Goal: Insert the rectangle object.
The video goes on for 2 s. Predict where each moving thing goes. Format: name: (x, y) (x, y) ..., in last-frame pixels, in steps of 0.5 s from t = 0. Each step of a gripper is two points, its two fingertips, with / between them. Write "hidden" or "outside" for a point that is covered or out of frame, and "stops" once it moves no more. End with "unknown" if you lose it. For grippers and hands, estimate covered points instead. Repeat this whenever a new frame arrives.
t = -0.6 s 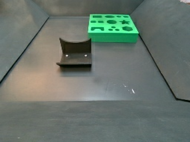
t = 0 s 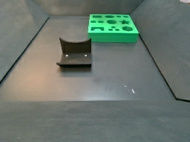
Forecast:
robot gripper: outside outside (95, 5)/(106, 5) (91, 5)/(103, 6) (93, 8)/(104, 8)

